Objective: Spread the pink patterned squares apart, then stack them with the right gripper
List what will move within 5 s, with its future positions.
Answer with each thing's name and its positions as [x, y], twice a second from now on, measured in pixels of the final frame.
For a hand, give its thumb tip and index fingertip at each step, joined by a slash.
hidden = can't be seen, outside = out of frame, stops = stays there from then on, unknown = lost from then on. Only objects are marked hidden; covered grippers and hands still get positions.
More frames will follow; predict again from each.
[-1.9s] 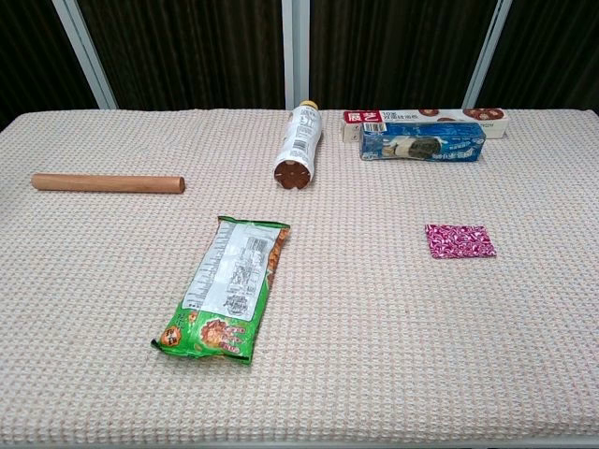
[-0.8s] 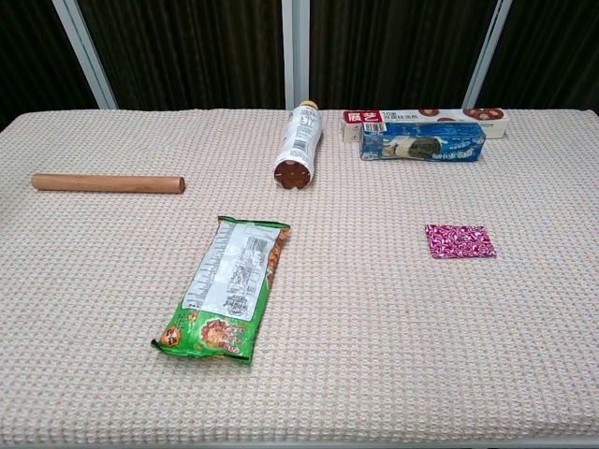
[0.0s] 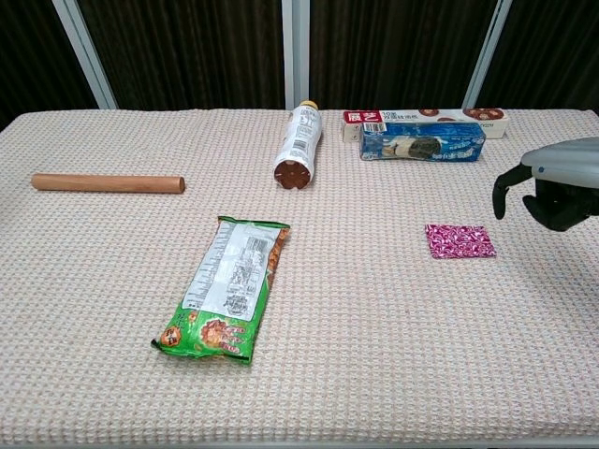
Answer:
pink patterned card: [460, 241] [460, 241] [460, 241] [462, 242] [475, 243] [492, 243] [492, 243] [494, 243] [500, 242] [515, 242] [538, 242]
pink patterned card: hidden hidden hidden hidden [464, 243] [467, 243] [467, 243] [467, 243] [468, 243] [472, 244] [476, 243]
grey and black robot hand: [525, 199]/[499, 216] [495, 212]/[468, 224] [484, 224]/[456, 231] [477, 231]/[449, 237] [491, 233]/[464, 240] [516, 231]/[488, 239] [505, 220]/[477, 226] [479, 232]/[452, 239] [488, 230]/[461, 238] [503, 231]/[477, 239] [526, 232]/[500, 239]

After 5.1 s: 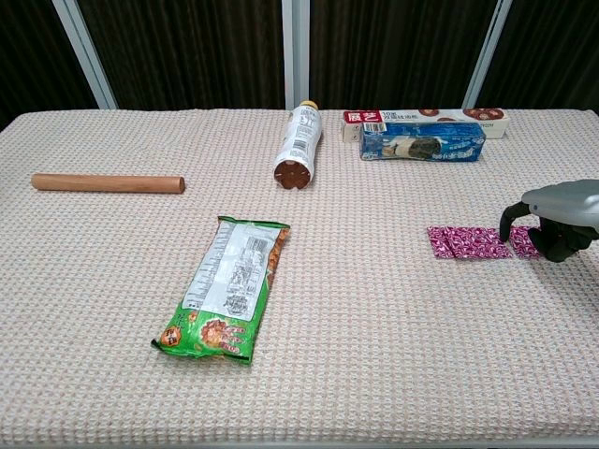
pink patterned card: [477, 243] [477, 243] [477, 243] [477, 243] [478, 245] [482, 249] [484, 254] [487, 265] [495, 275] [501, 283] [506, 289]
grey and black robot hand: [531, 232]/[504, 239] [532, 228]/[504, 236] [505, 226]/[476, 232] [491, 220]/[463, 224] [494, 224]/[466, 228] [500, 229]/[471, 234] [503, 237]/[473, 241] [506, 245]/[475, 249] [513, 253]/[482, 257] [514, 255]/[484, 257] [513, 246]/[484, 244]

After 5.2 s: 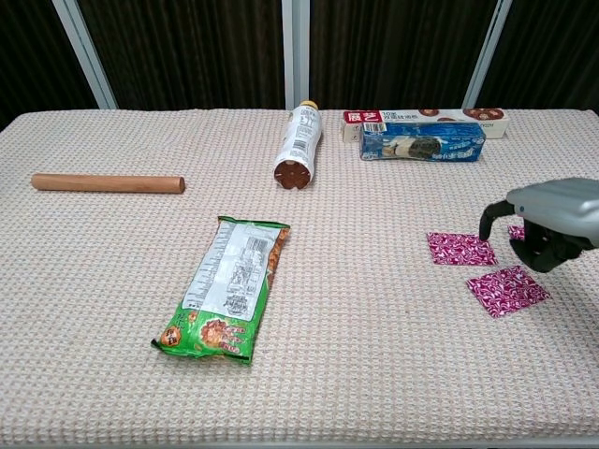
pink patterned card: [461, 249] [461, 249] [461, 249] [461, 249] [461, 249] [461, 249] [461, 249] [463, 249] [467, 245] [504, 228] [541, 225]
grey and black robot hand: [513, 242]/[484, 239] [484, 237]/[471, 205] [480, 255]/[472, 224] [480, 262]/[466, 222] [469, 265]/[464, 226] [461, 267]/[463, 229] [461, 268]/[461, 230] [466, 269]/[460, 232] [475, 266]/[461, 227] [513, 248]/[498, 209] [554, 246]/[537, 207]

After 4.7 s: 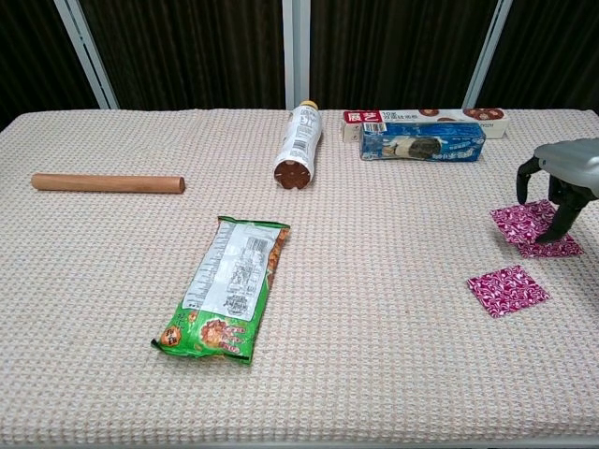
pink patterned card: [527, 221] [550, 229] [551, 235] [548, 240] [548, 242] [548, 242] [548, 242] [548, 242] [548, 242] hidden hidden
grey and black robot hand: [538, 240]/[522, 202] [564, 249]/[547, 211] [564, 256]/[548, 218] [560, 259]/[544, 222] [558, 259]/[542, 220] [554, 256]/[536, 217] [538, 261]/[517, 219] [541, 289]/[513, 244] [534, 306]/[502, 260] [524, 312]/[491, 266] [527, 307]/[492, 267]

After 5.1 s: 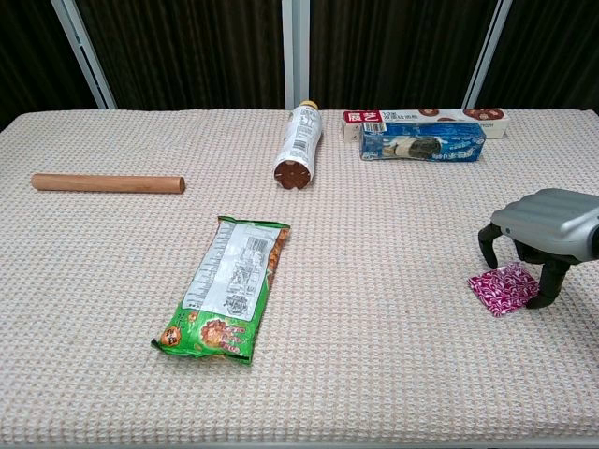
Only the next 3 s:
pink patterned card: [508, 288] [514, 266] [545, 230] [550, 228] [550, 231] [548, 235] [546, 239]
grey and black robot hand: [528, 306]/[493, 267] [532, 283]/[501, 244] [562, 248]/[538, 211] [566, 244]/[546, 208] [565, 247]/[545, 213] [563, 251]/[542, 216] [561, 249]/[536, 211]

